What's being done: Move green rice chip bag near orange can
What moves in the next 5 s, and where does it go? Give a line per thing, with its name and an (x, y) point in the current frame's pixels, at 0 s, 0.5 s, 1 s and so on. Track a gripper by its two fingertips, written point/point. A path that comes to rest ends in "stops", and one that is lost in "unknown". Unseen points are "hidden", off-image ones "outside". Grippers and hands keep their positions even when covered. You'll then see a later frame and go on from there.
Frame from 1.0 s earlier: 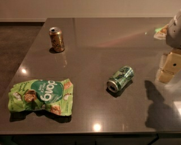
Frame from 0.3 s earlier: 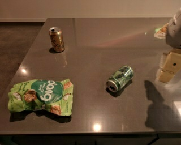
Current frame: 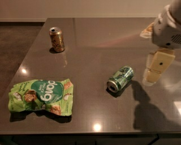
green rice chip bag: (41, 97) (41, 97) (41, 97) (41, 97) (41, 97) (41, 96) (43, 89) (48, 77) (53, 59) (51, 53) (53, 52)
robot gripper: (147, 84)/(141, 35) (111, 89)/(108, 39) (82, 100)/(82, 47) (63, 111)/(65, 60) (49, 120)/(51, 71) (46, 113)/(47, 88) (48, 102)/(49, 89) (52, 87)/(53, 79) (57, 69)/(58, 61) (55, 63)/(55, 56) (56, 62)/(57, 55)

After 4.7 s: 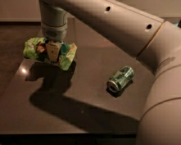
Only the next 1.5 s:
green rice chip bag: (50, 52) (55, 52) (60, 54) (64, 55)
robot gripper: (54, 62)/(55, 55) (58, 61)/(58, 54) (61, 63)/(61, 49) (62, 65)/(62, 44)

